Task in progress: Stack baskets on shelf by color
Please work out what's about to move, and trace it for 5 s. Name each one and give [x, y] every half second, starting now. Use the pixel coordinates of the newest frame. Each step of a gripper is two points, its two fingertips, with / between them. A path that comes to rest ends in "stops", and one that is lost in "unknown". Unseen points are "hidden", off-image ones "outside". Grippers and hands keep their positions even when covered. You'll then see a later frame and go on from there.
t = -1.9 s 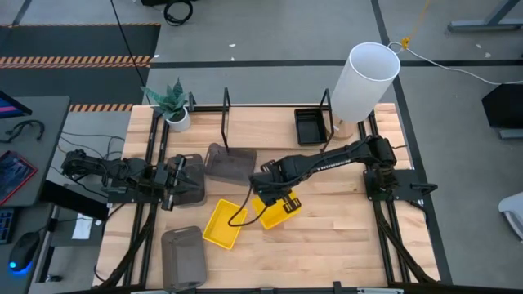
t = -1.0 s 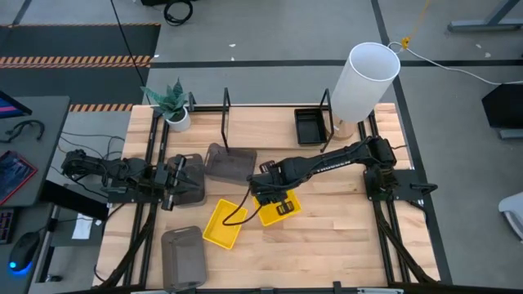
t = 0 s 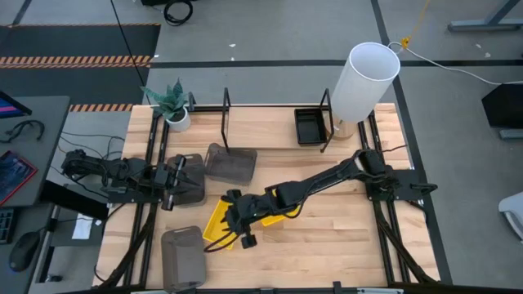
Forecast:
yellow basket: [225, 224] [225, 224] [225, 224] [225, 224] [226, 222] [228, 213] [222, 209] [240, 206] [258, 203] [275, 200] [274, 203]
right gripper: [237, 212]/[244, 229] [239, 211]/[247, 228] [238, 214]/[246, 230] [238, 218]/[245, 230] [242, 221]/[244, 225] [243, 220]/[244, 223] [238, 216]/[239, 219] [251, 215]/[252, 219] [265, 215]/[265, 218] [279, 215]/[278, 218] [276, 217]/[275, 220]

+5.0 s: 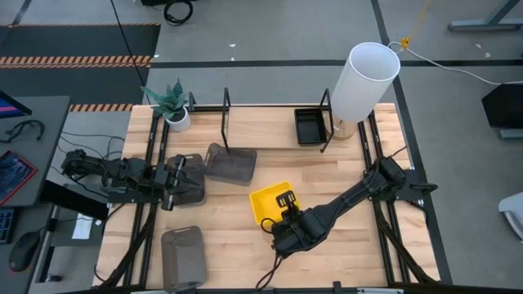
yellow basket: [277, 206] [277, 206] [278, 206] [278, 206] [277, 206] [277, 206] [276, 206] [288, 195] [293, 190] stops
yellow basket: [274, 203] [276, 205] [278, 204] [278, 204] [277, 205] [277, 205] [276, 205] [288, 194] [293, 189] stops
right gripper: [276, 217]/[275, 220] [279, 218]/[278, 221] [280, 216]/[279, 222] [277, 214]/[274, 223] [274, 212]/[269, 223] [270, 210]/[265, 224] [272, 215]/[270, 219] [286, 211]/[285, 214] [288, 207]/[288, 211] stops

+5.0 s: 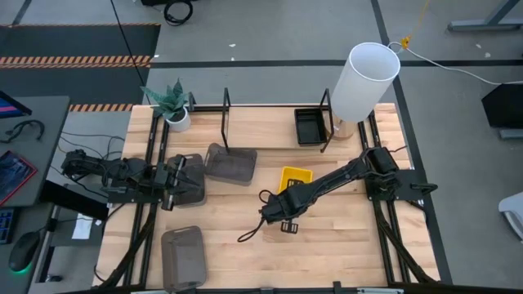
yellow basket: [294, 189] [291, 181] [281, 148] [282, 132] [283, 129] stops
yellow basket: [294, 188] [291, 180] [281, 147] [282, 131] [283, 128] stops
right gripper: [291, 205]/[290, 208] [289, 198]/[289, 201] [281, 164]/[281, 167] [282, 147]/[282, 150] [283, 143]/[283, 147] [283, 139]/[282, 146] [278, 136]/[276, 151] [255, 160]/[252, 177] [263, 162]/[261, 178] [284, 168]/[282, 184] [278, 168]/[276, 184]

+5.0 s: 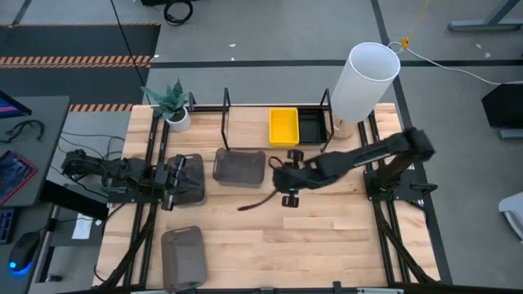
gray basket: [186, 180] [186, 180] [186, 180] [186, 180] [186, 180] [186, 180] [186, 180] [185, 179] [185, 177] [192, 177] [211, 167]
left gripper: [200, 185]/[199, 189] [200, 185]/[199, 189] [198, 183]/[197, 187] [199, 192]/[196, 198] [193, 194]/[187, 203] [185, 194]/[176, 205] [177, 193]/[166, 206] [174, 196]/[170, 202] [176, 198]/[173, 200] [184, 194]/[182, 196] [204, 182]/[203, 185]
right gripper: [278, 169]/[275, 185] [287, 160]/[286, 172] [298, 158]/[297, 168] [307, 167]/[306, 177] stops

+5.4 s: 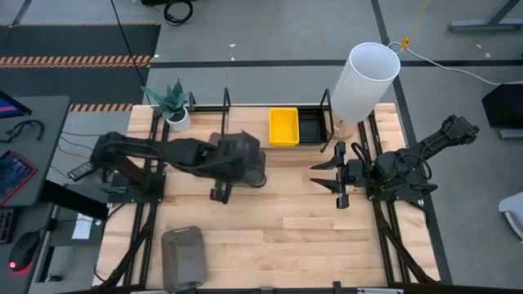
gray basket: [239, 168] [228, 169] [217, 170] [206, 172] [200, 175] stops
gray basket: [233, 154] [225, 159] [217, 165] [206, 169] [200, 172] stops
gray basket: [184, 259] [184, 259] [184, 259] [184, 259] [184, 259] [184, 259] [184, 259] [184, 259] [184, 259] [185, 258] [192, 252]
left gripper: [226, 169]/[226, 172] [225, 174]/[224, 177] [223, 178]/[223, 181] [219, 180]/[219, 183] [217, 182]/[217, 185] [217, 181]/[216, 188] [217, 180]/[215, 194] [204, 212]/[196, 227] [199, 225]/[188, 237] [193, 237]/[179, 247] [195, 236]/[181, 246]

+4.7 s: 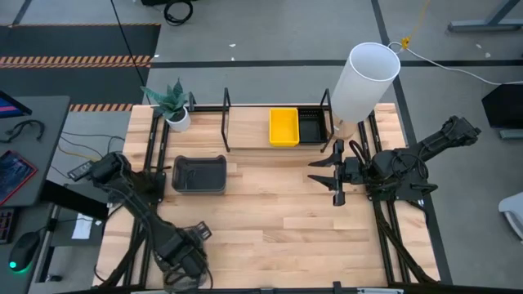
gray basket: [199, 176] [199, 176] [199, 176] [199, 176] [199, 176] [199, 176] [199, 176] [198, 177] [197, 178] [201, 181] [210, 186]
gray basket: [199, 174] [199, 174] [199, 174] [199, 174] [199, 174] [199, 174] [199, 175] [198, 176] [197, 177] [201, 180] [210, 185]
gray basket: [185, 258] [196, 247] [208, 237] [208, 237] [210, 234] [222, 218] [220, 205] [210, 193] [199, 181] [201, 179] [210, 184]
left gripper: [190, 242]/[176, 252] [198, 232]/[184, 243] [206, 222]/[192, 234] [198, 232]/[190, 239] [194, 238]/[190, 240] [202, 227]/[199, 229] [203, 215]/[201, 218] [198, 204]/[197, 208] [194, 192]/[194, 197] [197, 192]/[197, 197] [204, 200]/[203, 204]

